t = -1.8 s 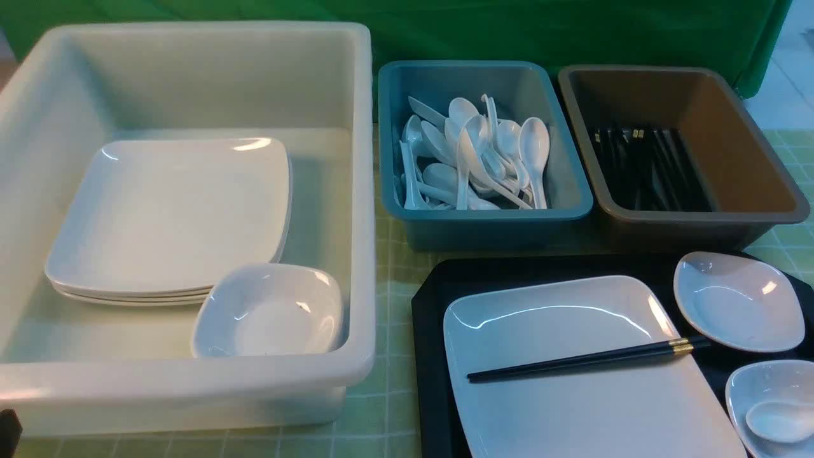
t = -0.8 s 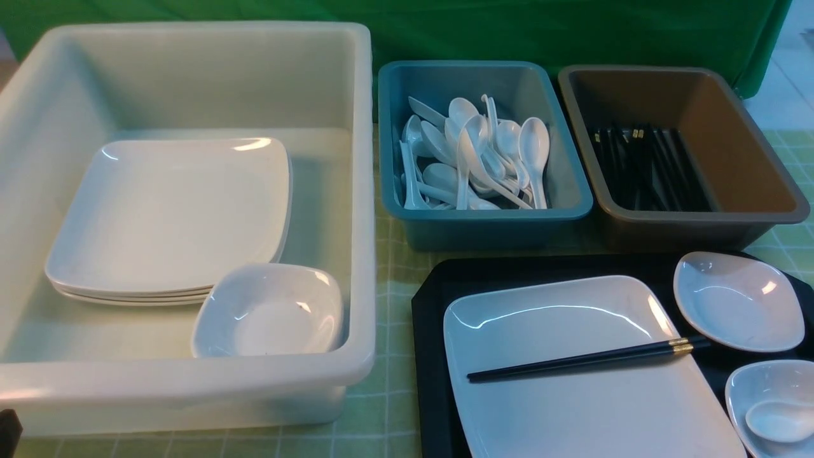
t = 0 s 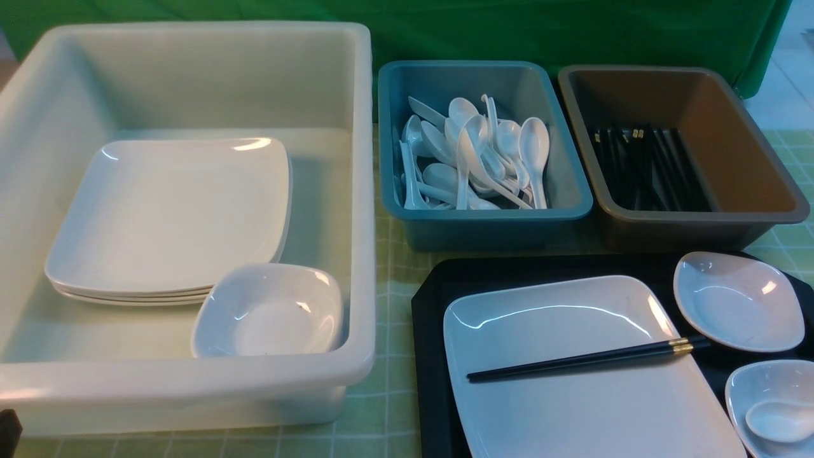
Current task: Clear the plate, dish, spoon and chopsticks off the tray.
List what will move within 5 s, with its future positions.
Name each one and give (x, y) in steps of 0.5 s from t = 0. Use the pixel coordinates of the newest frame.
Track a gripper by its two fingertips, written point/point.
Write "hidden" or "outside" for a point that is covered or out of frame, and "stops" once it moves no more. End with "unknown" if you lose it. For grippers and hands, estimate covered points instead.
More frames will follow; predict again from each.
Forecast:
white soup spoon: (786, 421) (786, 421) (786, 421) (786, 421) (786, 421) (786, 421) (791, 421) (805, 422) (724, 192) (538, 110) (495, 166)
robot's right gripper: outside outside outside outside outside outside outside outside outside outside/(554, 5) (543, 36)/(572, 43)

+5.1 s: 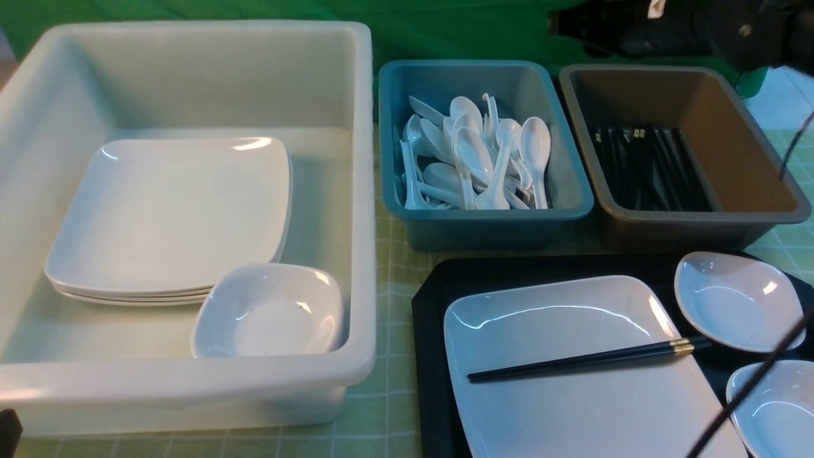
pair of black chopsticks: (590, 360) (590, 360) (590, 360) (588, 350) (586, 343) (583, 347) (633, 253) (716, 93) (669, 151) (650, 175) (649, 176)
robot's right gripper: (578, 29)/(597, 29) (713, 220)/(713, 219) (655, 349)/(663, 317) (642, 365)/(635, 329) (645, 356)/(642, 344) (648, 365)/(646, 354) (654, 326)/(655, 313) (707, 82)/(720, 79) (660, 155)/(682, 157) (728, 126)/(737, 125) outside

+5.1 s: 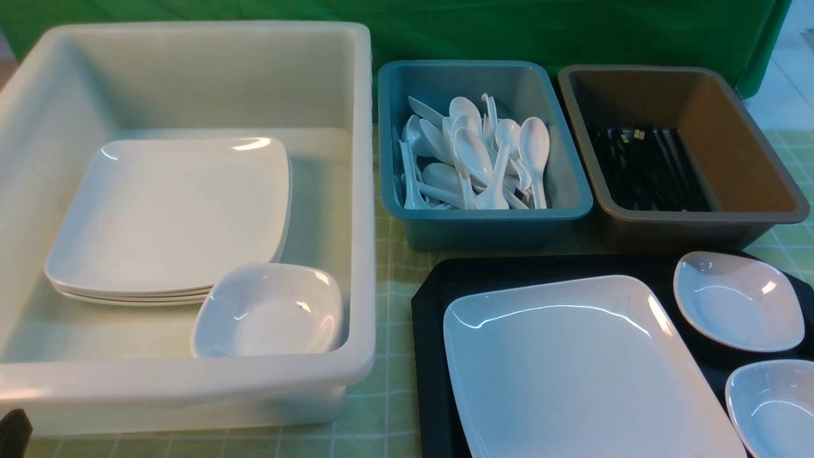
large white square plate: (585, 377) (585, 377) (585, 377) (585, 377) (585, 377) (585, 377) (585, 377) (585, 377) (593, 376) (603, 374) (594, 353)
robot's left gripper: outside/(21, 411) (18, 389)/(19, 372) outside (191, 251)/(191, 251) (389, 387)/(389, 387) (469, 284)/(494, 292) (475, 286)/(504, 307) (466, 295)/(491, 318) (475, 317)/(490, 330) (494, 295)/(500, 297) (504, 259)/(507, 259)

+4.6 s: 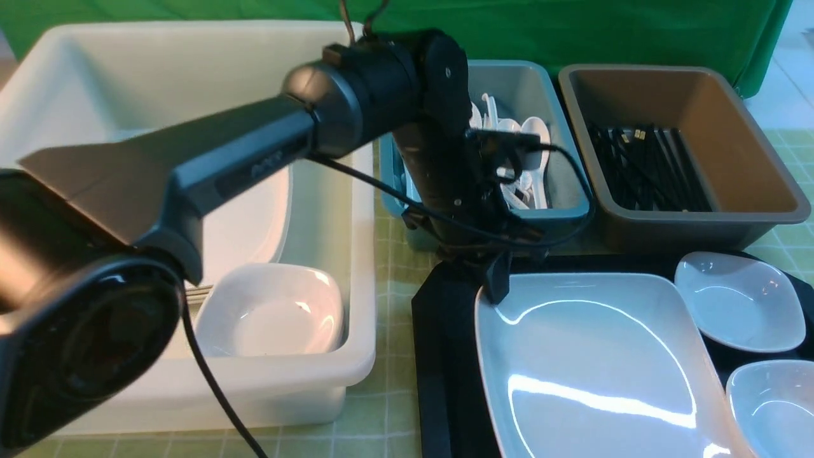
large white square plate: (605, 374) (592, 348) (578, 322) (590, 297) (433, 161) (179, 111) (144, 133) (156, 165) (162, 181) (167, 197) (172, 210)
robot's left gripper: (503, 284)/(508, 286) (505, 257)/(507, 257) (497, 200)/(500, 201) (496, 160)/(499, 160) outside (8, 72)/(10, 70) (8, 135)/(10, 132) (32, 173)/(34, 171) (42, 200)/(44, 197) (25, 223)/(53, 193) (23, 224)/(44, 204)

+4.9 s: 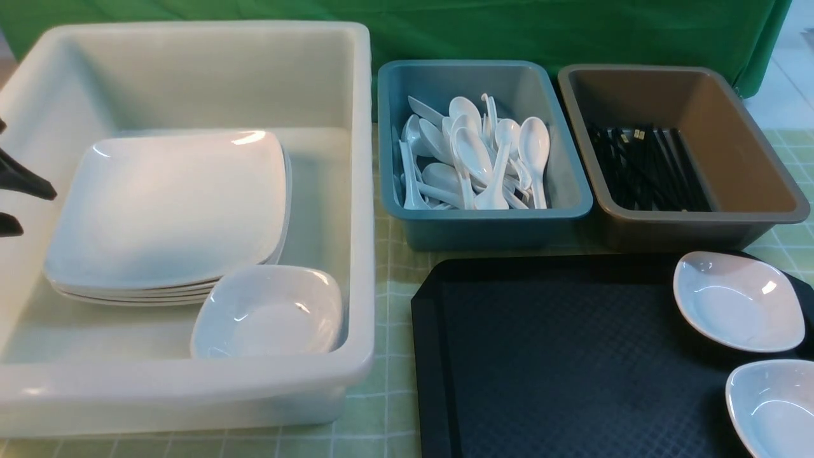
small white dish: (781, 412) (781, 412) (781, 412) (781, 412) (781, 412) (781, 412) (763, 372) (565, 230) (348, 230) (281, 296) (274, 305)
robot's left gripper: (22, 226)/(50, 197) (14, 203)/(14, 203) outside (146, 218)/(146, 218) (163, 213)/(163, 213) (163, 213)/(163, 213) (163, 210)/(163, 210) (162, 207)/(162, 207) (21, 197)/(21, 197) (3, 183)/(3, 183) (3, 183)/(3, 183)
robot's right gripper: outside outside outside (796, 433)/(803, 431) (743, 439)/(783, 423) (734, 438)/(764, 424) (755, 432)/(758, 429) (572, 216)/(575, 213) (279, 281)/(280, 277) (251, 322)/(252, 318) (250, 336)/(257, 294)

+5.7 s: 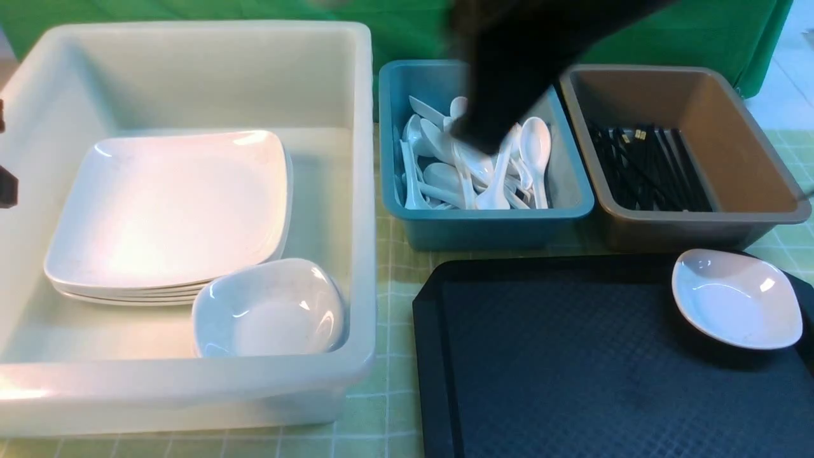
small white dish: (736, 299) (736, 299) (736, 299) (754, 310) (574, 200) (435, 222) (320, 284) (267, 312) stops
robot's left gripper: (3, 184)/(4, 184) (7, 183)/(7, 183) (15, 176)/(16, 176) (16, 176)/(16, 176) (16, 175)/(17, 174) (16, 174)/(17, 174) (16, 174)/(17, 174) (16, 174)/(17, 174) (17, 176)/(17, 176) (25, 174)/(26, 174) outside
robot's right gripper: (463, 55)/(468, 45) (755, 299)/(767, 294) (701, 364)/(727, 333) (716, 344)/(724, 334) (595, 258)/(597, 255) (261, 310)/(260, 305) (281, 342)/(276, 326) (289, 315)/(280, 259) (376, 140)/(378, 134) (341, 179)/(342, 177) (238, 279)/(239, 278)

